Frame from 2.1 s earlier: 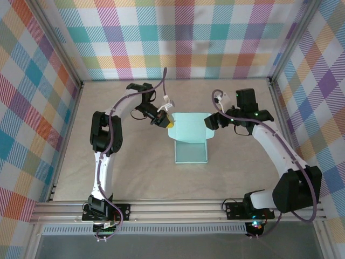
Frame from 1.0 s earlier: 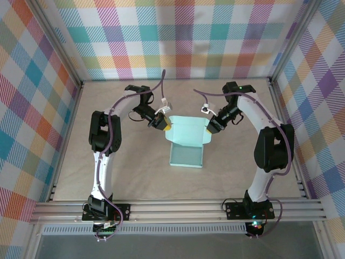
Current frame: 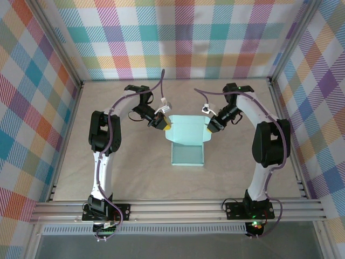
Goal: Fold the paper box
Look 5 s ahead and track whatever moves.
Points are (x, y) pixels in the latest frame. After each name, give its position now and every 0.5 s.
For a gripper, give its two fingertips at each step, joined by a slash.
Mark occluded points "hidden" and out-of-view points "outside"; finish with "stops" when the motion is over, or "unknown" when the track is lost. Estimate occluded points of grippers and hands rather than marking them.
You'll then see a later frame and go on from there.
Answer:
mint green paper box: (188, 140) (188, 140) (187, 140) (187, 139) (187, 140) (187, 139) (187, 138) (188, 126) (196, 119) (195, 121) (193, 123)
robot's left gripper: (169, 128)/(169, 128) (169, 128)/(169, 128) (169, 125)/(169, 129) (168, 126)/(168, 128) (169, 128)/(169, 128) (168, 129)/(168, 130) (168, 127)/(168, 127) (175, 112)/(175, 112) (181, 108)/(181, 108) (182, 110)/(182, 110) (180, 113)/(180, 113)
robot's right gripper: (208, 131)/(209, 129) (208, 130)/(208, 129) (207, 129)/(207, 129) (206, 129)/(206, 129) (206, 129)/(206, 129) (206, 130)/(206, 130) (206, 128)/(206, 128) (207, 121)/(207, 121) (212, 112)/(212, 112) (212, 115)/(212, 115) (209, 117)/(209, 117)

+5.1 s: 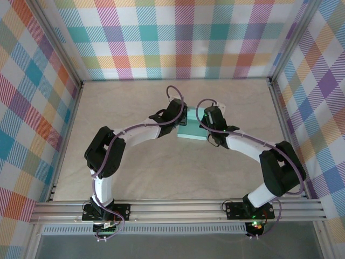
mint green paper box: (193, 123) (192, 127) (193, 129) (194, 129) (193, 129) (193, 129) (192, 129) (192, 128) (193, 129) (193, 130) (190, 131)
robot's left gripper: (180, 113)/(180, 113) (179, 117)/(179, 117) (179, 122)/(179, 122) (178, 130)/(178, 130) (177, 130)/(177, 130) (178, 130)/(179, 130) (172, 132)/(187, 136) (174, 128)/(191, 134) (168, 127)/(182, 124) (171, 132)/(179, 129) (171, 132)/(176, 129)
robot's right gripper: (209, 117)/(209, 117) (209, 121)/(209, 121) (208, 126)/(208, 126) (206, 132)/(211, 133) (207, 123)/(223, 124) (200, 118)/(213, 123) (199, 119)/(210, 126) (199, 121)/(210, 127) (200, 126)/(210, 129) (200, 127)/(209, 130) (202, 123)/(211, 129)

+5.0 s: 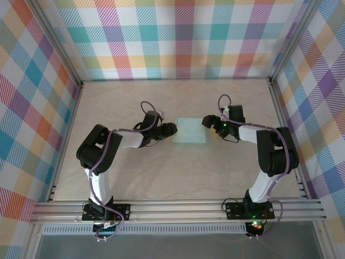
mint green paper box: (190, 131) (189, 129) (189, 127) (189, 126) (187, 122) (185, 120) (185, 118) (186, 118) (186, 119) (185, 122) (184, 124)
robot's left gripper: (170, 132)/(176, 129) (171, 130)/(174, 128) (170, 130)/(173, 128) (168, 131)/(173, 127) (163, 125)/(169, 116) (169, 121)/(170, 115) (172, 120)/(172, 115) (173, 119)/(173, 115) (172, 122)/(172, 118) (171, 125)/(171, 120) (170, 126)/(170, 121)
robot's right gripper: (202, 123)/(211, 129) (199, 123)/(205, 130) (197, 122)/(201, 129) (198, 121)/(200, 125) (198, 118)/(199, 123) (198, 114)/(198, 118) (198, 115)/(198, 119) (198, 113)/(198, 120) (206, 113)/(214, 118) (197, 135)/(211, 118) (195, 136)/(194, 119)

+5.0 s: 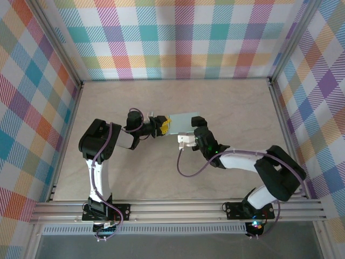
mint green paper box: (184, 124) (183, 123) (185, 123) (186, 124) (186, 125) (186, 134) (191, 142) (191, 149) stops
robot's left gripper: (170, 126)/(170, 121) (169, 124)/(169, 119) (169, 124)/(169, 119) (168, 128)/(168, 118) (150, 119)/(157, 113) (139, 113)/(154, 117) (162, 130)/(168, 146) (175, 139)/(175, 153) (179, 147)/(178, 154) stops
robot's right gripper: (195, 136)/(194, 120) (195, 125)/(194, 113) (195, 124)/(195, 117) (197, 126)/(197, 120) (198, 128)/(199, 121) (200, 140)/(201, 133) (205, 148)/(206, 141) (204, 154)/(205, 148) (203, 157)/(204, 150) (201, 159)/(203, 141) (201, 143)/(211, 133)

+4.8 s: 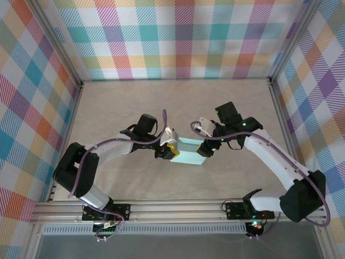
robot's left gripper: (178, 148)/(178, 154) (178, 148)/(178, 154) (178, 148)/(178, 155) (179, 146)/(180, 152) (179, 144)/(180, 151) (179, 143)/(181, 151) (170, 136)/(178, 150) (169, 127)/(179, 140) (173, 135)/(179, 140) (171, 137)/(174, 140) (171, 138)/(175, 141)
robot's right gripper: (198, 149)/(205, 133) (209, 143)/(216, 141) (211, 144)/(212, 144) (213, 142)/(213, 142) (213, 142)/(213, 142) (213, 141)/(213, 141) (213, 142)/(213, 142) (211, 140)/(211, 140) stops

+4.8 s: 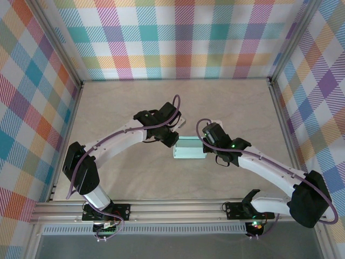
mint green paper box: (190, 147) (191, 147) (191, 147) (193, 147) (195, 146) (195, 148) (194, 149) (193, 146) (191, 143) (188, 141) (185, 138)
robot's left gripper: (171, 138)/(174, 140) (173, 138)/(176, 140) (176, 140)/(176, 140) (179, 139)/(179, 139) (180, 135)/(180, 135) (181, 135)/(181, 135) (181, 144)/(181, 144) (179, 140)/(179, 140) (174, 135)/(174, 135) (171, 128)/(171, 128) (169, 130)/(169, 130)
robot's right gripper: (210, 140)/(210, 140) (210, 140)/(210, 140) (210, 140)/(210, 140) (211, 139)/(211, 139) (212, 139)/(212, 139) (212, 140)/(212, 140) (213, 147)/(213, 147) (211, 143)/(211, 143) (205, 134)/(206, 134) (202, 129)/(202, 129) (199, 128)/(200, 128)

